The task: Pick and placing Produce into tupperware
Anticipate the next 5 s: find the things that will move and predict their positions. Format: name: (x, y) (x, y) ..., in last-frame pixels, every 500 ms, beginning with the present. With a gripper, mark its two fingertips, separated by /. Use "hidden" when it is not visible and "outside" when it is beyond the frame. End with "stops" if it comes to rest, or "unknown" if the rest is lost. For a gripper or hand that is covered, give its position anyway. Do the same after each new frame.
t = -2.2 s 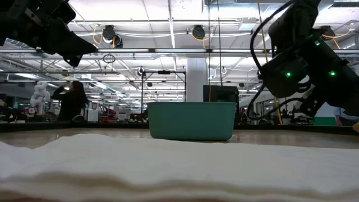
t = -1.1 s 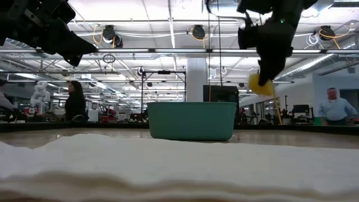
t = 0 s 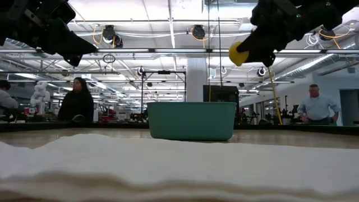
yellow lemon: (238, 53) (227, 37) (216, 22) (204, 11) (196, 20) (197, 37) (204, 51) (210, 66) (216, 76) (211, 72) (203, 78)
robot's right gripper: (236, 50)/(236, 59) (228, 38)/(228, 48) (223, 4)/(222, 16) (201, 6)/(200, 17) (193, 17)/(193, 27) (193, 34)/(193, 42) (200, 50)/(200, 59) (208, 63)/(208, 71) (214, 71)/(214, 79) (211, 72)/(210, 78) (200, 76)/(199, 84)

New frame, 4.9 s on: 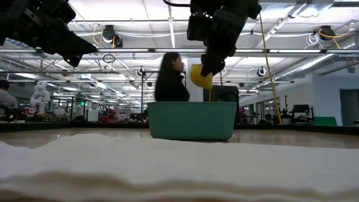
yellow lemon: (201, 76) (210, 82) (209, 87) (210, 96) (211, 106) hidden hidden hidden hidden hidden hidden
green plastic container: (192, 121) (192, 121) (192, 121) (192, 121) (192, 121) (195, 121) (198, 121) (200, 121) (200, 121) (202, 121) (203, 121)
robot's right gripper: (202, 76)/(201, 83) (211, 81)/(207, 90) (213, 88)/(205, 94) (217, 110)/(208, 116) (221, 109)/(211, 117) (225, 126)/(215, 132) (225, 129)/(215, 134) (228, 136)/(219, 140) (231, 138)/(222, 142) stops

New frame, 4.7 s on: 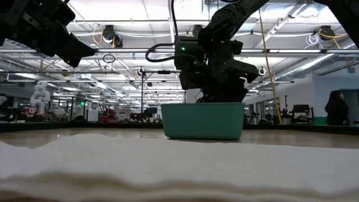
robot's right gripper: (232, 138)/(222, 142) (234, 137)/(223, 143) (228, 121)/(218, 126) (233, 121)/(223, 126) (227, 114)/(218, 120) (227, 104)/(218, 110) (223, 106)/(220, 107) (229, 107)/(228, 107) (223, 83)/(223, 83) (206, 15)/(206, 15) outside

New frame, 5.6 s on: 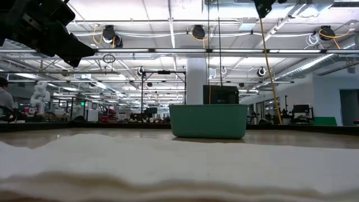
robot's left gripper: (94, 53)/(93, 52) (97, 42)/(96, 41) (90, 36)/(89, 35) (90, 37)/(89, 37) (92, 44)/(91, 44) (94, 43)/(94, 42) (110, 42)/(109, 41) (113, 45)/(113, 44) (113, 48)/(113, 47) (119, 62)/(119, 61) (129, 70)/(129, 69)
robot's right gripper: outside (256, 6)/(256, 6) (265, 24)/(265, 24) (268, 34)/(268, 34) (269, 40)/(269, 40) (267, 47)/(267, 47) (260, 47)/(260, 47) (254, 84)/(254, 84) (256, 98)/(256, 98) (254, 108)/(254, 108) (255, 113)/(255, 113)

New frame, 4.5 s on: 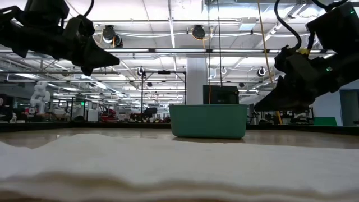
green plastic container: (209, 121) (209, 121) (209, 121) (209, 121) (209, 121) (209, 121) (207, 120) (203, 117) (198, 119) stops
robot's left gripper: (119, 62)/(119, 61) (129, 70)/(129, 69) (145, 84)/(145, 83) (153, 90)/(153, 89) (156, 86)/(156, 85) (155, 88)/(155, 87) (171, 99)/(171, 98) (176, 105)/(177, 104) (175, 105)/(175, 105) (167, 101)/(168, 100) (160, 112)/(160, 112)
robot's right gripper: (254, 108)/(254, 108) (255, 113)/(255, 113) (256, 115)/(256, 115) (256, 114)/(256, 114) (256, 114)/(256, 114) (255, 113)/(255, 113) (255, 113)/(255, 113) (254, 121)/(254, 121) (248, 121)/(248, 121) (251, 123)/(251, 123) (241, 122)/(241, 122)

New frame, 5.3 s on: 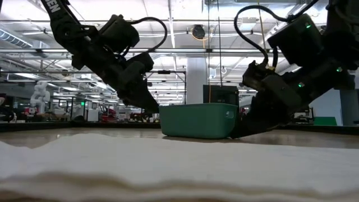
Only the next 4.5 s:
robot's left gripper: (161, 111)/(161, 111) (162, 111)/(162, 110) (160, 111)/(160, 111) (159, 112)/(159, 111) (158, 111)/(158, 110) (158, 111)/(158, 111) (156, 114)/(156, 113) stops
robot's right gripper: (231, 136)/(231, 136) (229, 136)/(229, 136) (230, 137)/(230, 137) (230, 137)/(230, 137) (230, 135)/(230, 135) (232, 134)/(232, 134) (233, 134)/(233, 134) (236, 137)/(236, 137) (251, 137)/(251, 137) (247, 126)/(247, 126)

